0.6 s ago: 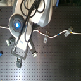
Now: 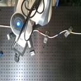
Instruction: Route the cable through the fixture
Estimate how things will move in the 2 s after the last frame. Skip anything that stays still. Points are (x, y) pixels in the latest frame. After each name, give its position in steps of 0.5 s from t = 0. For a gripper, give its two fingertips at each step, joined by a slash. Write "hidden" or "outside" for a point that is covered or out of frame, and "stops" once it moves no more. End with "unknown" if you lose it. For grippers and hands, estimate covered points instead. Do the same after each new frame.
white cable with colored tape marks: (40, 32) (39, 32) (38, 32) (38, 31) (38, 31)
robot's right gripper: (30, 32)/(31, 31) (31, 31)/(31, 30) (29, 29)/(29, 28) (30, 26)/(31, 25) (30, 22)/(30, 21)

